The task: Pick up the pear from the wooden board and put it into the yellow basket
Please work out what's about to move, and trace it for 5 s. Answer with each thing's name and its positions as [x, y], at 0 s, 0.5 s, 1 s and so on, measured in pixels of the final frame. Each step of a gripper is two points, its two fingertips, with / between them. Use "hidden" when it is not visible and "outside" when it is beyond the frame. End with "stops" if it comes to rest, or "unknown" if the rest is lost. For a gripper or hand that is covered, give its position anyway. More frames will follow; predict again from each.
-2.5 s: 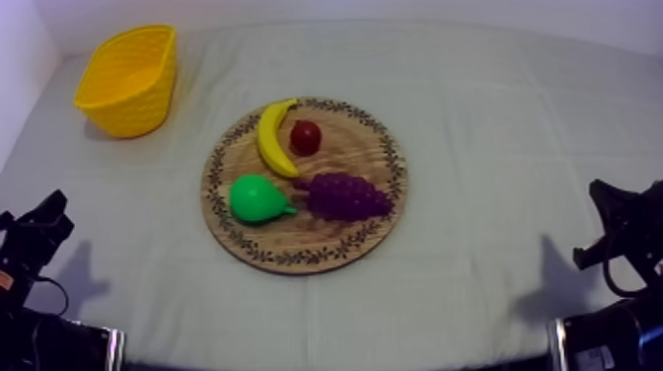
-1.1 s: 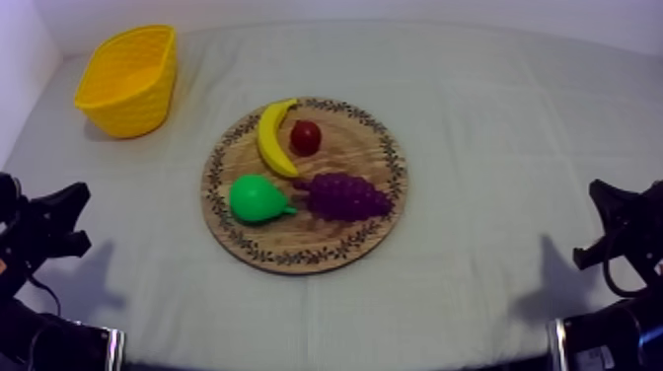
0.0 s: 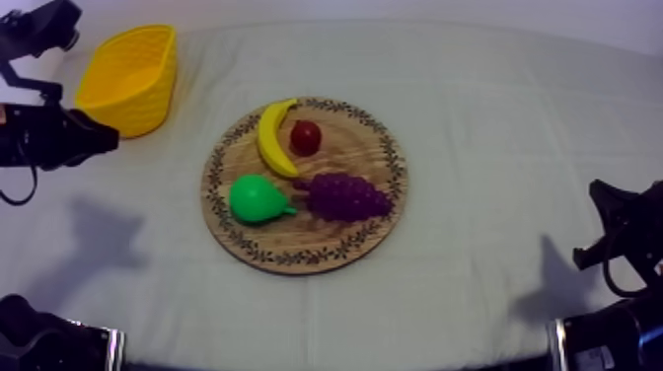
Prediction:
robot's left gripper: [116, 147]/[116, 147] [172, 130]/[172, 130] [218, 136]/[218, 136] [221, 145]/[222, 145] [222, 136]/[223, 145] [213, 131]/[221, 172] [218, 145]/[227, 210] [231, 156]/[242, 216] [241, 176]/[253, 229] [242, 190]/[257, 235] [239, 194]/[253, 230]

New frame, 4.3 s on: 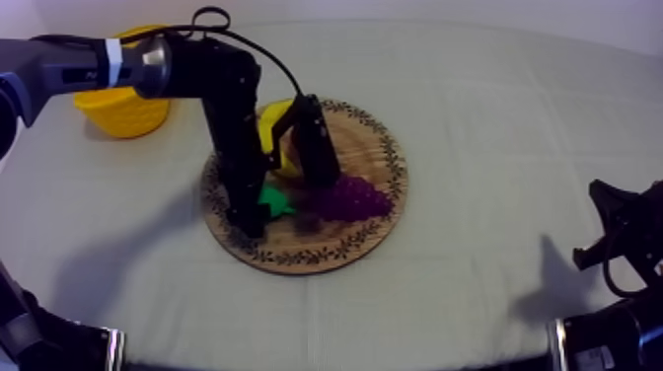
green pear: [257, 199] [258, 199] [262, 173] [264, 143] [256, 127] [240, 107] [212, 81] [182, 54] [146, 29] [112, 18] [104, 28]
robot's left gripper: [242, 185]/[255, 237] [240, 195]/[254, 232] [240, 182]/[254, 220] [236, 137]/[255, 180] [234, 122]/[269, 155] [221, 127]/[271, 139] [196, 107]/[243, 114] [165, 78]/[208, 79] [131, 52]/[169, 49] [99, 40]/[136, 36] [88, 46]/[123, 40]

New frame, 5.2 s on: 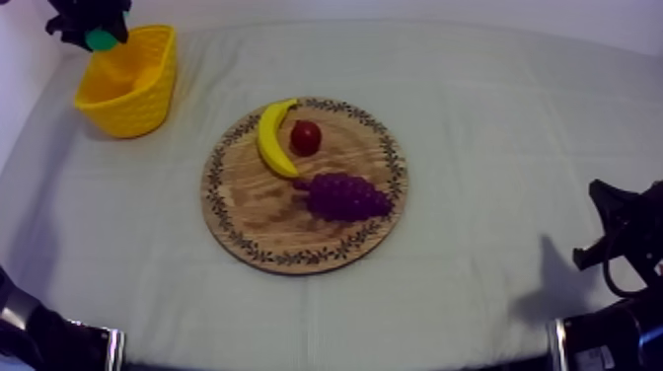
green pear: [103, 33] [113, 60] [129, 88] [135, 87] [141, 86] stops
robot's left gripper: [92, 55]/[126, 50] [103, 80]/[135, 76] [103, 91]/[142, 86] [91, 86]/[138, 82] [75, 78]/[123, 72] [50, 78]/[95, 73] [32, 95]/[68, 90] [21, 111]/[53, 109] [16, 139]/[41, 139] [16, 143]/[34, 143] [55, 195]/[61, 195]

